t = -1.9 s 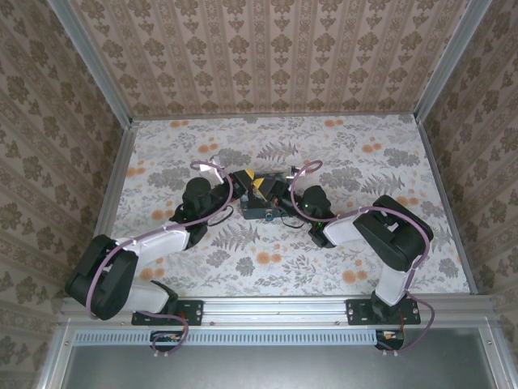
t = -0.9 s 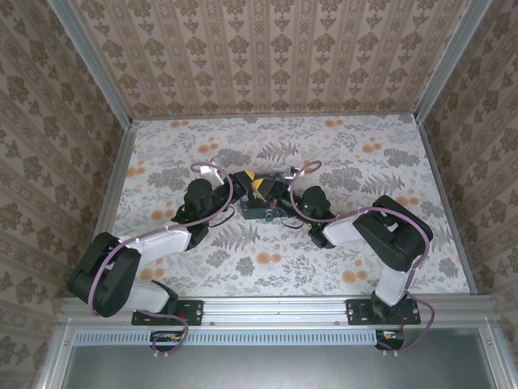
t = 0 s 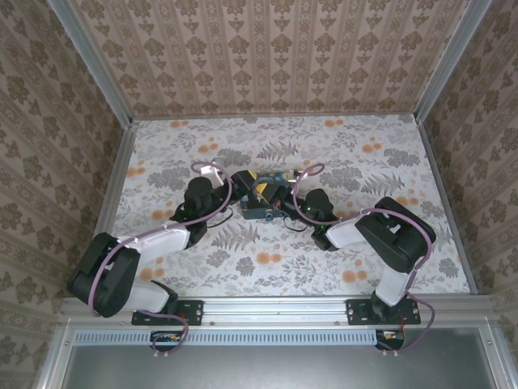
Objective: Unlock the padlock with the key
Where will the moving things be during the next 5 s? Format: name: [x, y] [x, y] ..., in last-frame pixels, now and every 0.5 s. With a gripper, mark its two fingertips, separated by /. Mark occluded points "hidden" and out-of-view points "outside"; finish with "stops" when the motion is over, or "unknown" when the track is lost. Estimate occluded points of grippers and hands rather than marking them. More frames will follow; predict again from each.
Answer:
small metal key: [259, 197] [260, 197] [261, 197] [262, 195] [270, 193] [272, 186] [265, 185] [262, 185] [262, 186] [261, 186] [270, 187]
robot's left gripper: [249, 179]/[255, 174] [253, 184]/[259, 180] [260, 182]/[263, 180] [262, 179]/[262, 179] [263, 177]/[263, 177] [263, 170]/[263, 170] [262, 166]/[262, 166] [262, 165]/[262, 165] [261, 166]/[261, 166] [260, 167]/[260, 167] [259, 171]/[263, 167]
robot's right gripper: [258, 186]/[258, 187] [259, 186]/[259, 187] [258, 187]/[259, 187] [259, 186]/[260, 186] [271, 185]/[273, 191] [274, 178]/[275, 182] [264, 176]/[265, 179] stops

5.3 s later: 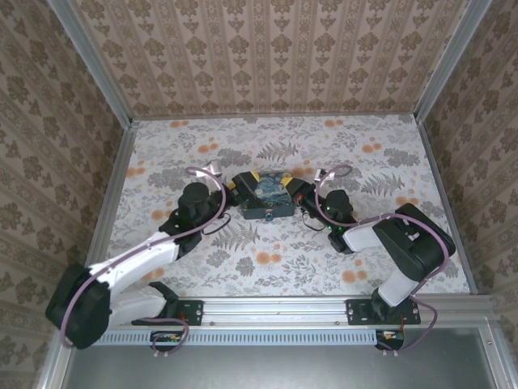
Starry Night tin box: [267, 195] [267, 195] [267, 195] [267, 195] [266, 194] [267, 192] [268, 190] [272, 188] stops
small metal key: [282, 187] [282, 192] [281, 195] stops
robot's left gripper: [244, 182]/[257, 175] [233, 206]/[257, 207] [240, 222]/[265, 227] [253, 228]/[275, 238] [259, 223]/[281, 233] [264, 218]/[286, 227] [261, 215]/[284, 224] [264, 211]/[286, 219] [270, 207]/[290, 214] stops
robot's right gripper: [284, 179]/[284, 180] [284, 185]/[284, 185] stops

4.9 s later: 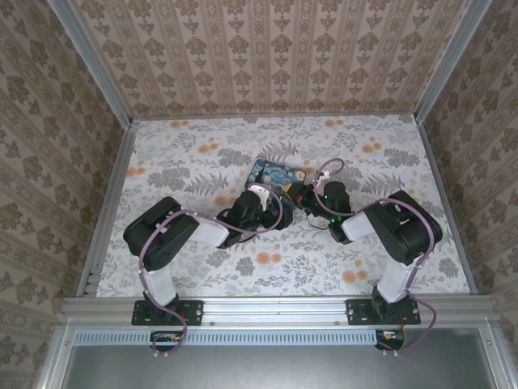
small metal key: [281, 197] [281, 197] [281, 197] [281, 197] [281, 197] [281, 197] [281, 197] [282, 200] [287, 210] [281, 230] [278, 232]
robot's left gripper: [270, 207]/[290, 212] [272, 209]/[290, 214] [272, 209]/[290, 212] [270, 209]/[286, 210] [271, 208]/[285, 208] [270, 206]/[278, 205] [270, 206]/[273, 206] [271, 205]/[272, 205] [265, 204]/[265, 204] [265, 208]/[266, 207] [268, 209]/[268, 208]
robot's right gripper: [285, 187]/[285, 188] [285, 187]/[285, 188] [285, 187]/[285, 188] [285, 187]/[285, 188] [285, 188]/[285, 188] [285, 187]/[285, 188] [285, 188]/[285, 188] [286, 187]/[286, 187] [291, 208]/[292, 208] [284, 229]/[284, 230] [281, 230]/[281, 230]

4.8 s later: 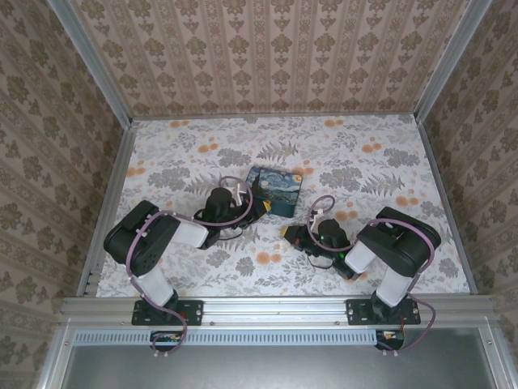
small metal key: [278, 233] [278, 228] [276, 224] [275, 221] [274, 219] stops
robot's right gripper: [282, 231]/[282, 232] [281, 226]/[282, 226] [280, 220]/[281, 221] [278, 217]/[278, 218] stops

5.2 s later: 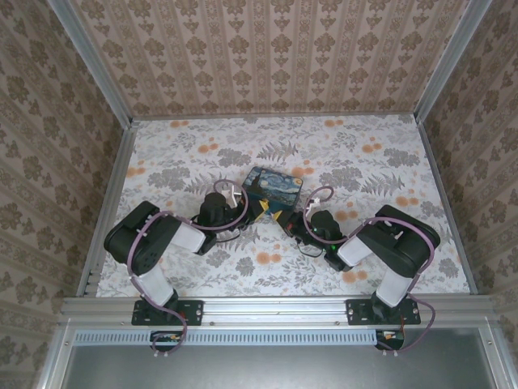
robot's right gripper: [274, 215]/[275, 215] [275, 212]/[275, 213] [277, 208]/[278, 208] [274, 209]/[274, 209] [275, 204]/[275, 204] [272, 200]/[272, 200] [271, 204]/[271, 204] [271, 207]/[271, 207] [271, 200]/[271, 201] [270, 199]/[272, 203] [274, 200]/[281, 209]

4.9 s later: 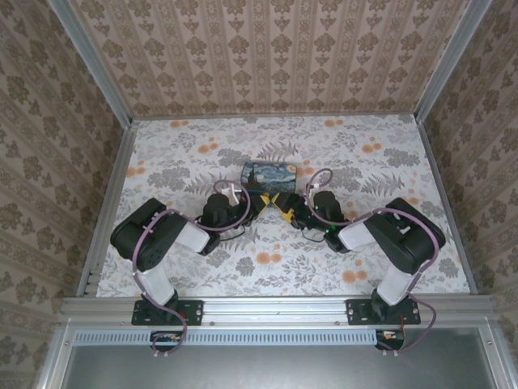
Starry Night tin box: [269, 184] [269, 191] [270, 195] [271, 198] [271, 199] [271, 198] [271, 197] [270, 197] [268, 198] [266, 196] [264, 194]
small blue padlock: [270, 204] [270, 214] [270, 219] [270, 220] hidden hidden hidden hidden hidden hidden [270, 218]
small metal key: [272, 208] [273, 218] [274, 223] [274, 224] hidden hidden hidden hidden hidden hidden [273, 225]
robot's left gripper: [268, 202]/[268, 202] [268, 215]/[268, 214] [268, 217]/[268, 216] [268, 220]/[269, 219] [268, 221]/[269, 221] [268, 221]/[269, 221] [268, 219]/[269, 218] [268, 220]/[269, 220] [262, 222]/[269, 217] [255, 220]/[269, 212] [233, 211]/[252, 201]
robot's right gripper: [273, 199]/[280, 209] [284, 205]/[293, 209] [283, 230]/[294, 228] [276, 236]/[288, 230] [272, 236]/[283, 229] [270, 230]/[279, 224] [272, 225]/[272, 225] [265, 228]/[281, 222] [271, 221]/[286, 220] [272, 204]/[285, 209] [276, 210]/[287, 213]

